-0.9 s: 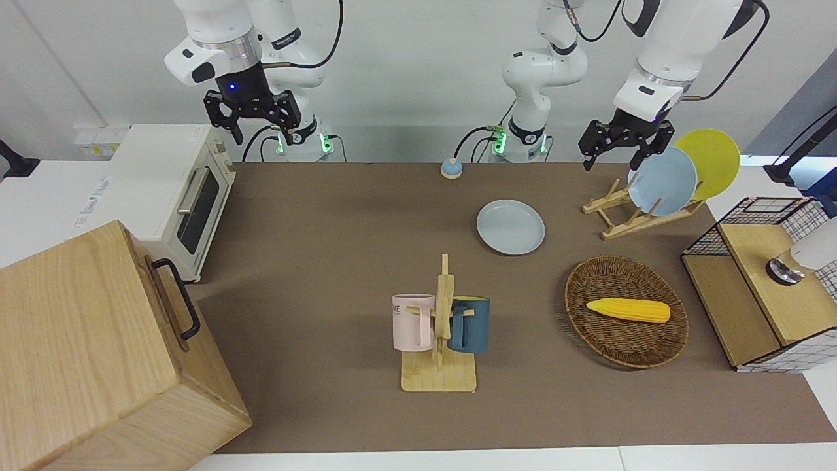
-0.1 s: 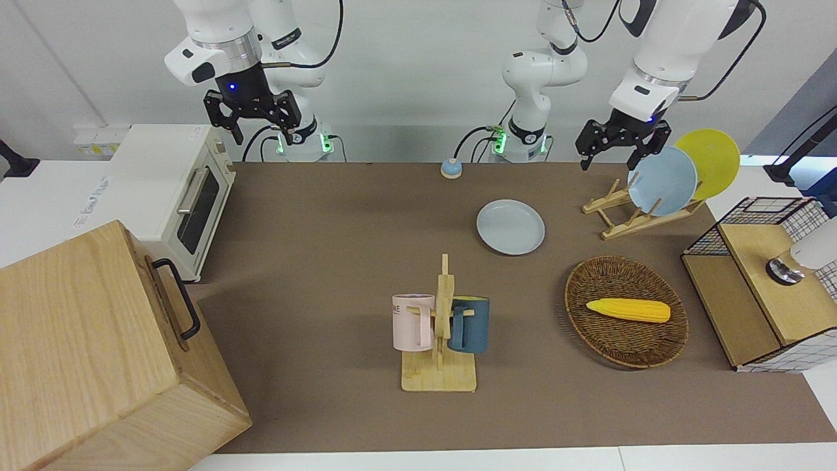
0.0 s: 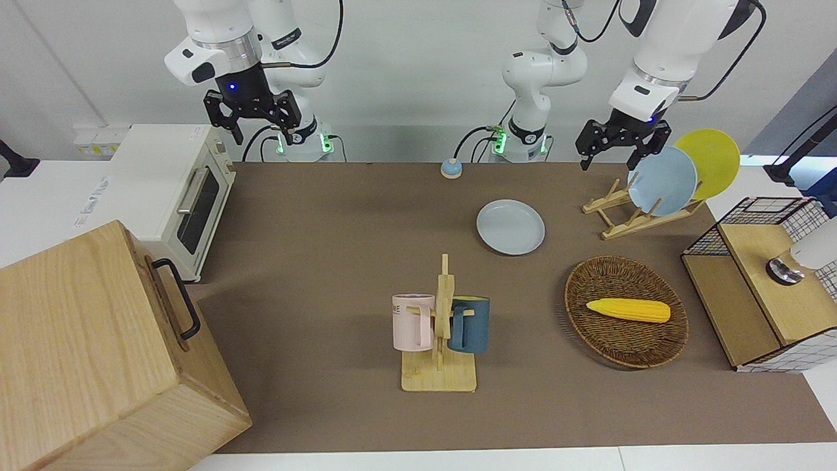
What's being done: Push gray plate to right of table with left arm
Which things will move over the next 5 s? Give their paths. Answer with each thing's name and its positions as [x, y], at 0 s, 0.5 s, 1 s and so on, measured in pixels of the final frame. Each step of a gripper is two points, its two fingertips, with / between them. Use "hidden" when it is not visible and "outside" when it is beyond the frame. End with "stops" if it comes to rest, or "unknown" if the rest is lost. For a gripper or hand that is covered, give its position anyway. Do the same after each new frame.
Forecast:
gray plate: [510, 226] [510, 226] [510, 226] [510, 226] [510, 226] [510, 226] [510, 226] [510, 226] [511, 226] [508, 226] [457, 223]
robot's left gripper: [585, 167]/[628, 167] [584, 167]/[627, 167] [572, 189]/[612, 188] [559, 212]/[594, 210] [544, 221]/[574, 218] [533, 221]/[561, 218] [528, 221]/[555, 218] [532, 221]/[544, 220] [537, 220]/[539, 220] [514, 218]/[515, 218] [473, 213]/[474, 212]

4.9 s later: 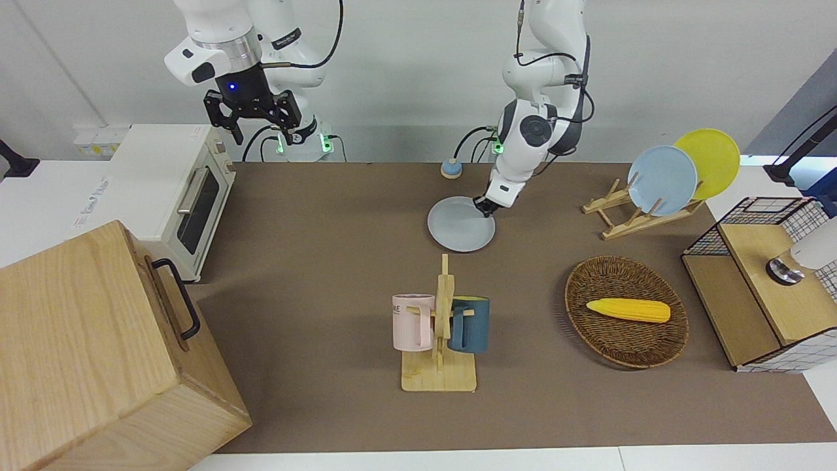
gray plate: [462, 224] [427, 220] [412, 220] [398, 221] [386, 221] [378, 224] stops
robot's left gripper: [477, 213]/[478, 213] [450, 211]/[452, 210] [433, 211]/[435, 210] [419, 211]/[420, 211] [410, 212]/[411, 212] [403, 215]/[404, 215] [394, 223]/[413, 216] [403, 221]/[428, 211] [442, 214]/[469, 202] [513, 219]/[543, 210] [556, 205]/[591, 198]

